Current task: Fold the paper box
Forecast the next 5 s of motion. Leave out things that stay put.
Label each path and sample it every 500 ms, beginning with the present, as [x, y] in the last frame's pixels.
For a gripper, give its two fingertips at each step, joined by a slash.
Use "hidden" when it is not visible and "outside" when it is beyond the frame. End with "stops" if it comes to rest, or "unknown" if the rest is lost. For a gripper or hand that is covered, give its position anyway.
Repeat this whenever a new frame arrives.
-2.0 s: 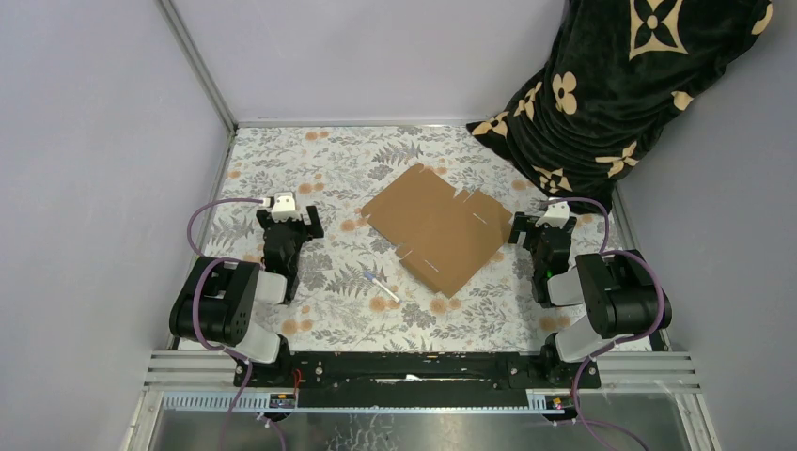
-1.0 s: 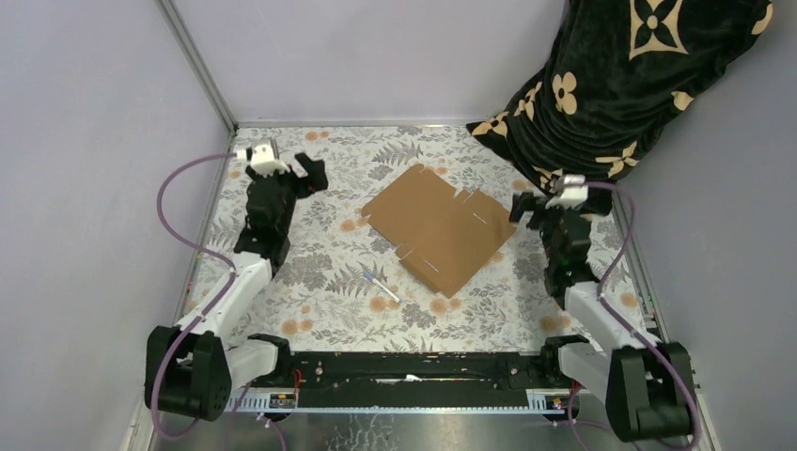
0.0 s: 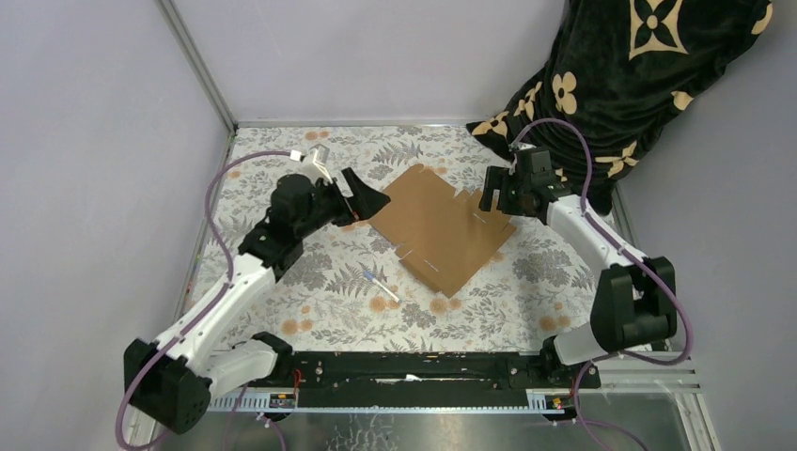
brown cardboard box blank: [440, 229] [440, 229] [440, 229] [441, 228] [450, 214] [458, 205] [458, 204] [459, 206] [461, 213] [450, 223] [440, 234]
robot's left gripper: [367, 203]/[390, 197] [366, 219]/[391, 210] [363, 241]/[387, 231] [356, 237]/[381, 226] [354, 242]/[379, 232] [354, 218]/[379, 207] [356, 208]/[379, 195] [353, 215]/[376, 202] [350, 219]/[373, 207] stops
robot's right gripper: [481, 205]/[511, 209] [469, 199]/[492, 199] [470, 187]/[491, 187] [470, 203]/[491, 203] [475, 222]/[497, 223] [477, 206]/[501, 208] [432, 220]/[451, 220] [423, 223]/[443, 220] [425, 234]/[445, 231] [416, 274]/[435, 264] [413, 259]/[436, 245]

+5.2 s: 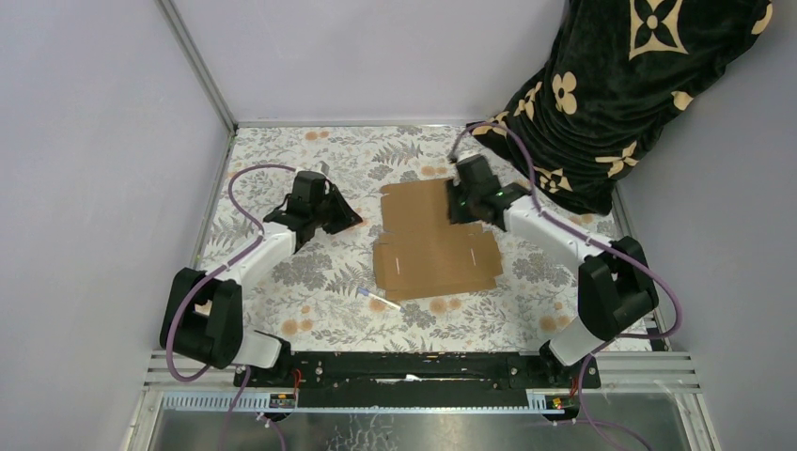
robot's left gripper: [360, 217]/[360, 217] [368, 225]/[368, 225] [369, 236]/[369, 236] [372, 233]/[372, 233] [377, 234]/[377, 234] [379, 234]/[379, 234] [381, 233]/[381, 233] [385, 234]/[385, 234] [389, 233]/[389, 233] stops
robot's right gripper: [448, 217]/[455, 215] [482, 219]/[485, 219] [488, 226]/[492, 226] [485, 224]/[489, 225] [482, 225]/[486, 225] [479, 225]/[483, 225] [477, 227]/[481, 227] [474, 223]/[478, 223] [466, 225]/[470, 225] [458, 229]/[463, 229] [452, 232]/[457, 232]

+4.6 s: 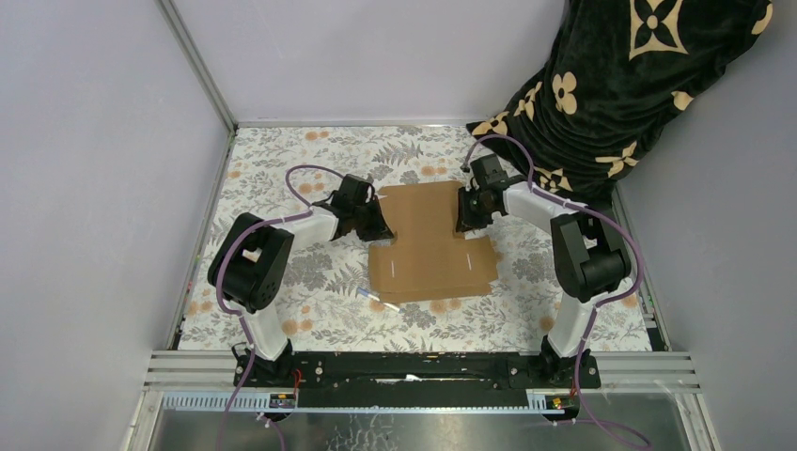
brown cardboard box blank: [430, 242] [430, 242] [430, 242] [430, 242] [430, 239] [431, 235] [431, 225] [427, 212] stops
robot's left gripper: [392, 233]/[392, 233] [394, 235]/[394, 235] [393, 237]/[397, 236] [394, 235]/[399, 233] [395, 232]/[400, 231] [397, 229]/[402, 228] [397, 220]/[403, 220] [392, 203]/[397, 202] [381, 197]/[386, 196] [363, 200]/[363, 200] [349, 250]/[349, 250]
robot's right gripper: [457, 230]/[462, 230] [452, 232]/[457, 232] [450, 235]/[456, 235] [449, 236]/[455, 235] [450, 236]/[456, 235] [450, 234]/[458, 233] [447, 224]/[458, 222] [440, 209]/[452, 207] [437, 204]/[451, 202] [463, 201]/[477, 200] [485, 258]/[495, 259]

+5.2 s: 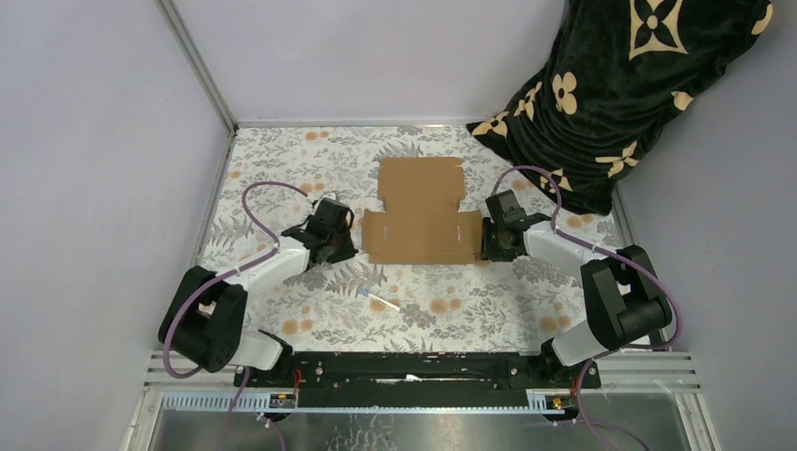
robot's left gripper: [353, 251]/[353, 251] [358, 254]/[358, 254] [367, 253]/[367, 253] [369, 254]/[369, 254] [371, 254]/[371, 254] [379, 251]/[379, 251] [381, 254]/[381, 254] [385, 252]/[385, 252] stops
robot's right gripper: [483, 257]/[493, 258] [480, 256]/[490, 257] [479, 254]/[489, 255] [478, 255]/[488, 256] [478, 254]/[488, 256] [475, 255]/[485, 256] [469, 254]/[480, 255] [461, 251]/[472, 252] [456, 256]/[467, 256] stops

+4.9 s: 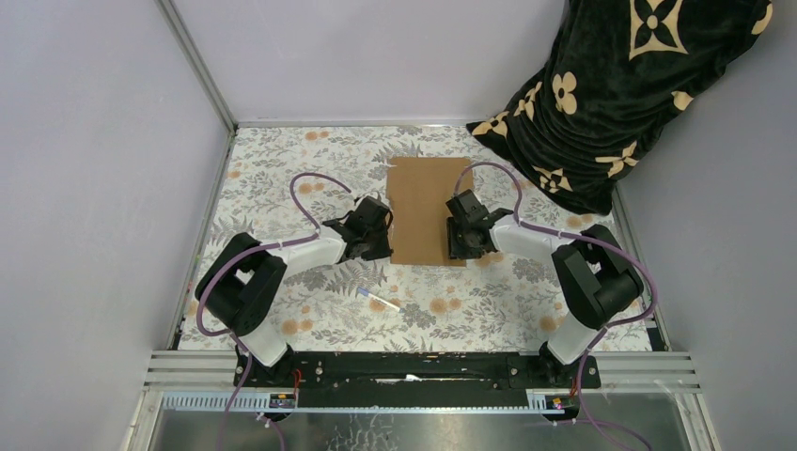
robot's left gripper: [389, 251]/[389, 251] [389, 251]/[391, 250] [396, 249]/[401, 248] [400, 252]/[405, 251] [405, 252]/[410, 251] [406, 252]/[410, 251] [408, 253]/[413, 252] [414, 250]/[418, 249] [417, 249]/[420, 248] [417, 249]/[420, 247] [412, 253]/[416, 252]

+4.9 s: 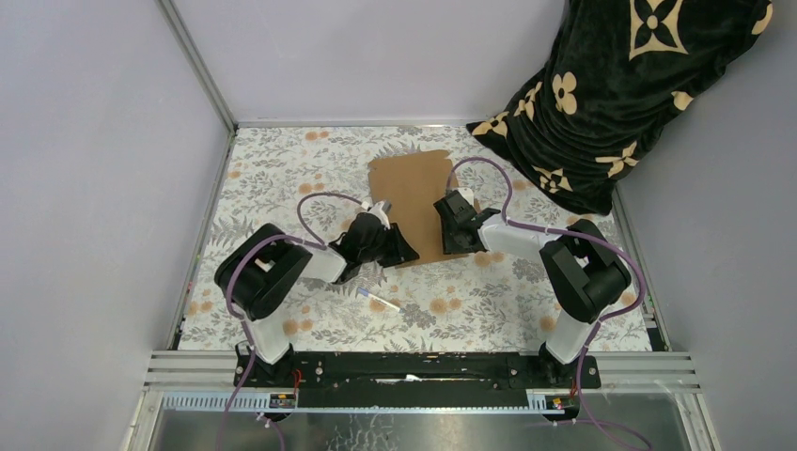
robot's left gripper: [413, 253]/[417, 252] [408, 236]/[413, 235] [381, 225]/[405, 222] [354, 245]/[382, 240] [350, 259]/[377, 253] [354, 241]/[381, 231] [365, 223]/[393, 210] [351, 210]/[377, 196] [348, 224]/[372, 209] [348, 226]/[371, 212] [347, 231]/[369, 216]
robot's right gripper: [449, 250]/[462, 249] [449, 256]/[469, 253] [447, 226]/[476, 223] [445, 249]/[478, 243] [454, 247]/[489, 246] [459, 230]/[495, 236] [475, 218]/[505, 225] [479, 220]/[501, 227] [477, 228]/[495, 234] [477, 235]/[480, 237] [461, 233]/[463, 235]

